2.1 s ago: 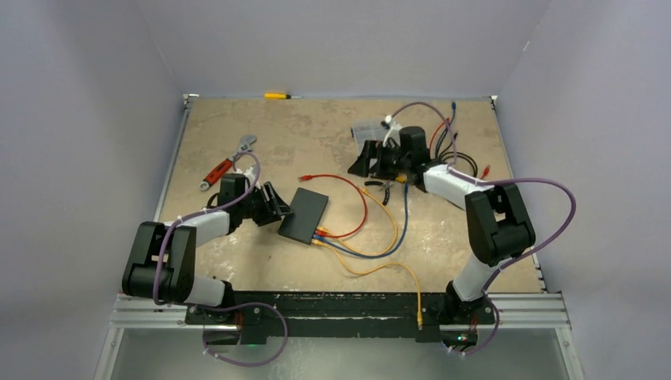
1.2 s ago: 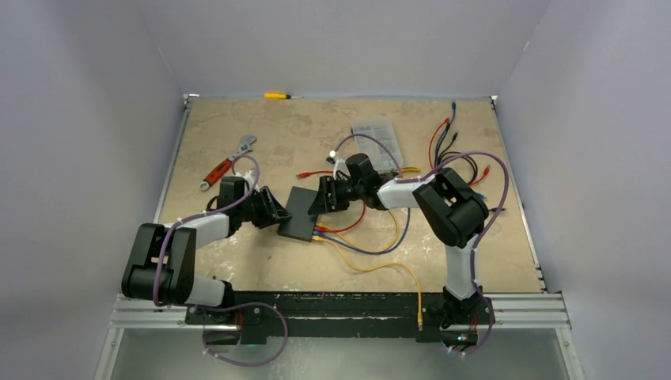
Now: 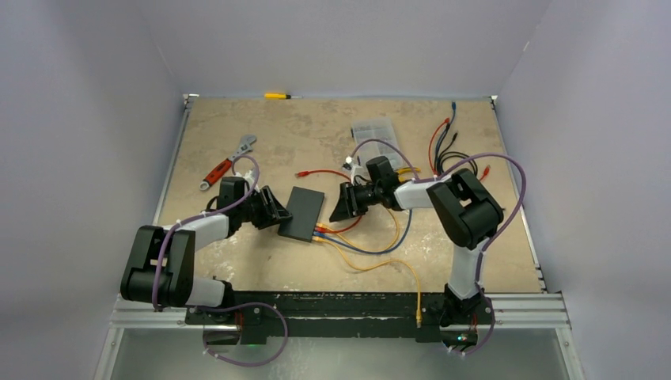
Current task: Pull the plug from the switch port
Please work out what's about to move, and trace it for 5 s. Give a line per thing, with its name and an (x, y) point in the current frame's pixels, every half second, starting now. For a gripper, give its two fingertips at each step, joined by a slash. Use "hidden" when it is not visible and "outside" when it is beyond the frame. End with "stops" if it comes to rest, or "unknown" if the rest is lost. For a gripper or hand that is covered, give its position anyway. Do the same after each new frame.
robot's right gripper: (330, 220)/(335, 219) (324, 227)/(328, 226) (320, 227)/(323, 226) stops

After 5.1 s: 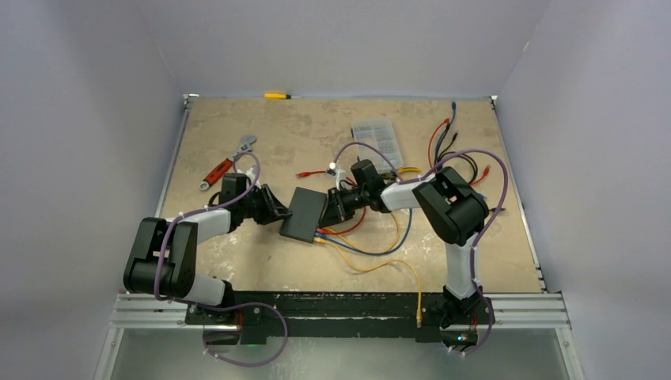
yellow ethernet cable: (367, 224) (370, 224) (373, 225) (374, 225) (374, 225) (374, 225) (374, 225) (365, 218) (355, 205) (346, 182) (353, 173)
robot's right gripper: (322, 225)/(324, 225) (324, 226)/(325, 225) (334, 226)/(335, 226) (338, 217)/(338, 217) (337, 206)/(347, 203) (337, 218)/(346, 214) (340, 218)/(342, 216) (334, 217)/(334, 217) (317, 185)/(317, 185) (326, 158)/(326, 158) (333, 146)/(333, 146)

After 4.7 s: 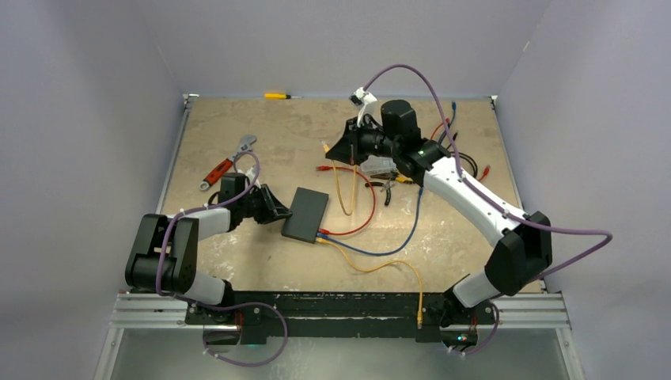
yellow ethernet cable: (344, 177) (360, 169) (381, 170) (412, 168) (437, 172) (449, 174) (452, 173) stops
robot's right gripper: (328, 153)/(328, 153) (339, 139)/(339, 139) (360, 133)/(361, 133) (402, 124)/(402, 124) (434, 126)/(434, 126) (451, 132)/(451, 132) (448, 131)/(448, 131) (444, 125)/(444, 125) (447, 124)/(447, 124) (453, 122)/(455, 124) (445, 109)/(463, 124)

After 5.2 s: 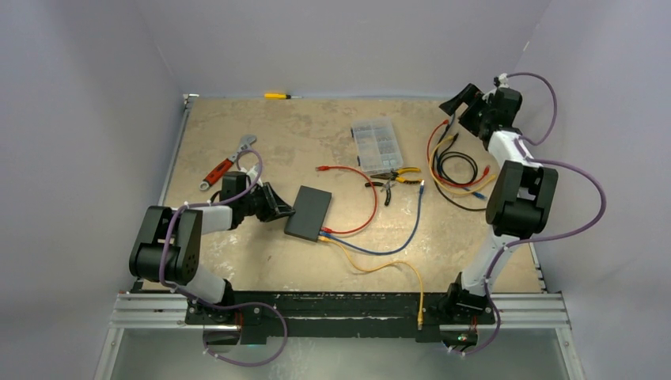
robot's right gripper: (440, 106)/(458, 120) (381, 126)/(400, 132) (350, 164)/(368, 164) (318, 209)/(332, 205) (304, 217)/(317, 215) (306, 219)/(319, 215) (323, 222)/(334, 220) (323, 228)/(329, 226) (317, 228)/(322, 228) (314, 228)/(318, 228) (315, 229)/(316, 229)

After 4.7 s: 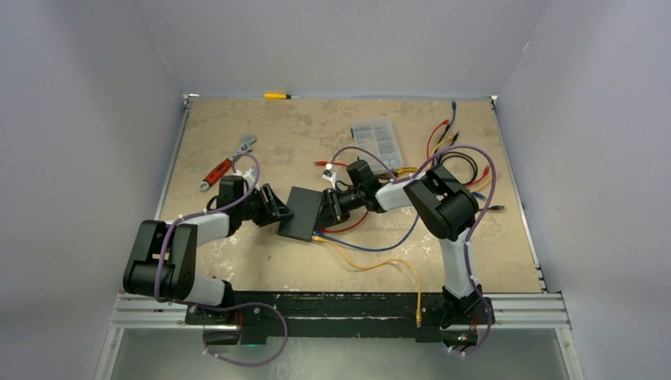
red ethernet cable: (348, 197) (348, 197) (348, 197) (348, 198) (349, 199) (353, 199) (360, 199) (364, 199) (365, 203) stops
robot's right gripper: (314, 229)/(317, 228) (315, 230)/(316, 229) (315, 230)/(316, 230) (317, 230)/(318, 230) (318, 230)/(319, 230) (326, 230)/(327, 229) (333, 226)/(333, 226) (337, 207)/(347, 204) (346, 211)/(361, 205) (358, 217)/(375, 212) (381, 207)/(395, 206)

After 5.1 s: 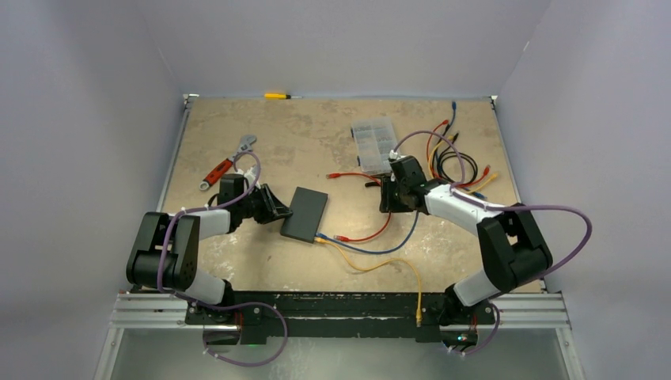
red ethernet cable: (366, 205) (362, 210) (364, 196) (370, 177) (394, 165) (424, 153) (440, 146) (450, 146) (447, 158) stops
robot's right gripper: (381, 208)/(393, 208) (384, 211)/(384, 211) (386, 196)/(386, 196) (393, 178)/(393, 178) (416, 169)/(416, 169) (445, 167)/(445, 167) (461, 158)/(461, 158) (465, 161)/(465, 161) (465, 158)/(470, 165) (465, 143)/(477, 160) (435, 144)/(448, 157)

